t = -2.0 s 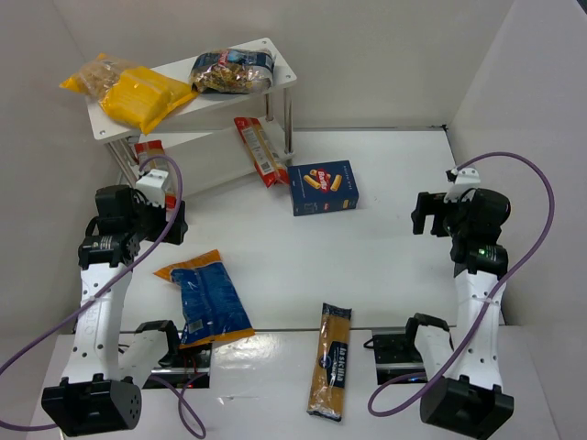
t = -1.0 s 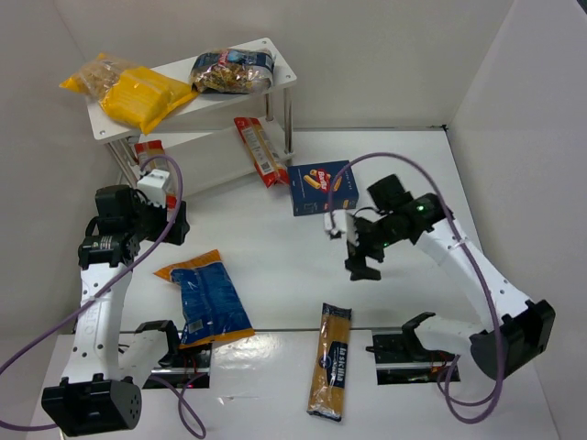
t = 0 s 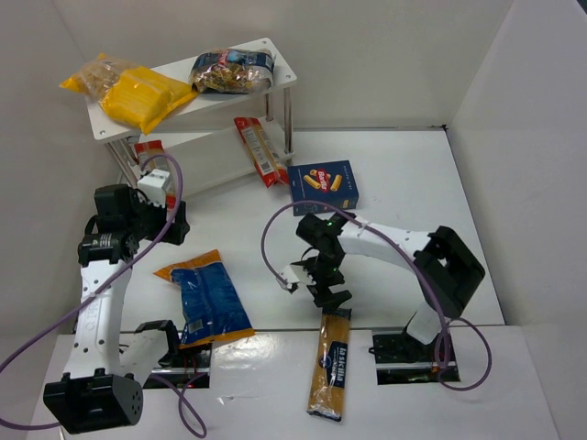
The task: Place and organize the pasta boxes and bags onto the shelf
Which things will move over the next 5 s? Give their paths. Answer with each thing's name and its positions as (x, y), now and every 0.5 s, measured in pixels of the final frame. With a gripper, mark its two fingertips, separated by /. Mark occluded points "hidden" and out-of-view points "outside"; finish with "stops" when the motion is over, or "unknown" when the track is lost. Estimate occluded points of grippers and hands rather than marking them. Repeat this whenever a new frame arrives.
spaghetti bag with dark blue label: (330, 362) (330, 362) (324, 357) (306, 335) (288, 249) (293, 241) (293, 241) (293, 241) (293, 238) (293, 230) (294, 231)
robot's right gripper: (333, 309)/(316, 285) (339, 329)/(313, 311) (339, 329)/(332, 325) (326, 308)/(322, 301) (319, 247)/(321, 239) (312, 260)/(316, 232) (311, 258)/(316, 229) (307, 258)/(310, 229) (304, 243)/(304, 237) (303, 237)/(304, 225) (304, 232)/(306, 221)

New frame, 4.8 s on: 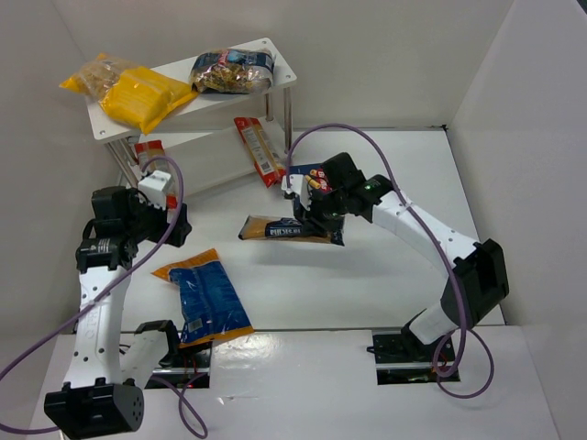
spaghetti bag with dark blue label: (292, 230) (296, 232) (302, 235) (307, 249) (308, 253) (308, 253) (308, 253) (308, 253) (308, 253) (306, 252) (293, 249)
robot's left gripper: (160, 216)/(190, 227) (201, 221)/(221, 241) (225, 224)/(238, 247) (229, 221)/(241, 246) (229, 224)/(241, 249) (225, 223)/(239, 248) (225, 223)/(238, 248) (225, 224)/(238, 249) (224, 223)/(238, 248) (223, 221)/(237, 246) (209, 213)/(229, 237)
robot's right gripper: (301, 234)/(303, 223) (303, 232)/(305, 222) (301, 233)/(303, 223) (297, 224)/(299, 213) (316, 258)/(323, 230) (323, 267)/(329, 242) (322, 265)/(326, 240) (322, 270)/(324, 244) (318, 270)/(325, 244) (317, 268)/(323, 247) (306, 263)/(310, 251)

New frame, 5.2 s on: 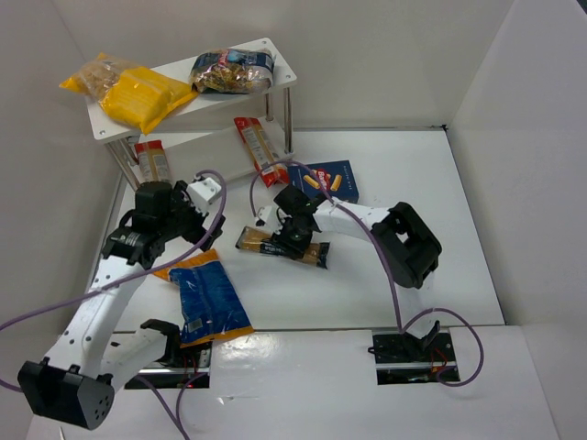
spaghetti bag with dark blue label: (283, 247) (278, 245) (278, 245) (278, 247) (277, 256) (282, 256) (287, 240) (284, 235) (283, 229) (283, 226) (283, 225)
robot's left gripper: (197, 210)/(221, 231) (191, 211)/(217, 231) (191, 210)/(217, 231) (191, 211)/(217, 231) (194, 211)/(220, 232) (204, 217)/(224, 242) (212, 221)/(228, 249) (224, 222)/(235, 251) (234, 215)/(245, 245) (240, 207)/(252, 237) (250, 221)/(253, 231)
robot's right gripper: (293, 259)/(297, 247) (286, 265)/(295, 239) (287, 265)/(297, 240) (288, 252)/(291, 247) (290, 267)/(293, 257) (295, 263)/(298, 254) (298, 245)/(299, 239) (295, 241)/(295, 236) (291, 230)/(291, 226) stops

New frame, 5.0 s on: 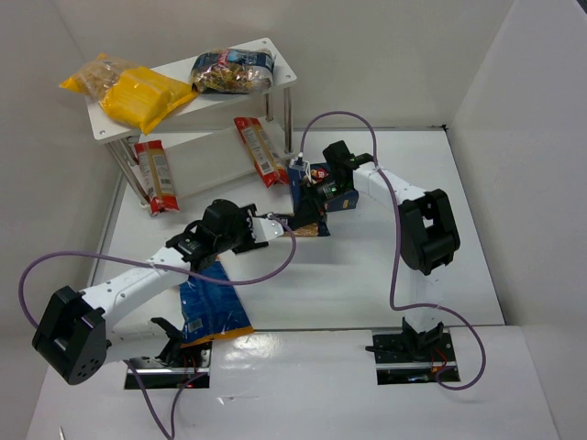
spaghetti bag with dark blue label: (283, 225) (283, 224) (276, 222) (260, 218) (244, 217) (245, 233) (245, 234) (245, 234) (246, 234) (248, 235) (234, 219)
robot's left gripper: (248, 216)/(255, 236) (247, 222)/(252, 234) (247, 226)/(253, 237) (241, 223)/(246, 232) (226, 208)/(232, 214) (210, 185)/(235, 205) (227, 212)/(252, 227) (229, 225)/(256, 234) (232, 235)/(258, 242) (247, 232)/(254, 235) (232, 218)/(240, 221)
robot's right gripper: (289, 228)/(289, 224) (287, 226)/(288, 222) (293, 216)/(294, 209) (323, 189)/(324, 186) (324, 188)/(327, 182) (325, 191)/(329, 185) (326, 201)/(332, 194) (330, 202)/(336, 194) (335, 202)/(342, 195) stops

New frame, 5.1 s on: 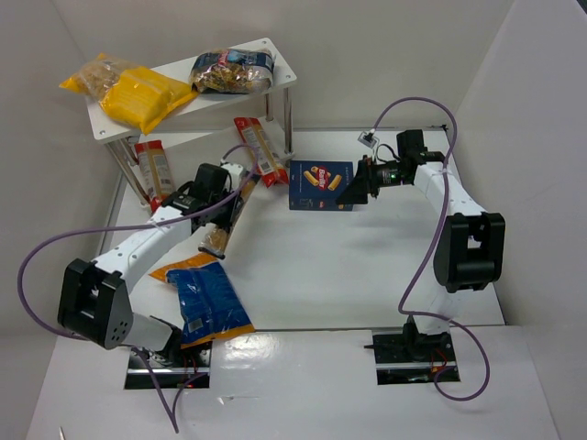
spaghetti bag with dark blue label: (229, 214) (201, 195) (189, 186) (187, 177) (185, 171) (183, 168) (181, 170) stops
robot's left gripper: (225, 214)/(233, 217) (194, 191)/(203, 191) (185, 192)/(194, 191) (183, 178)/(192, 177) (180, 174)/(188, 173) (178, 170)/(187, 170) (161, 161)/(186, 158) (168, 172)/(198, 171) (197, 197)/(227, 209) (169, 209)/(203, 221) (127, 215)/(164, 215)
robot's right gripper: (336, 201)/(341, 193) (337, 202)/(344, 192) (338, 204)/(345, 192) (338, 205)/(345, 194) (338, 208)/(345, 195) (338, 209)/(345, 196) (339, 210)/(345, 197) (340, 210)/(347, 196) (348, 212)/(362, 194) (380, 218)/(407, 209) (409, 217)/(444, 213)

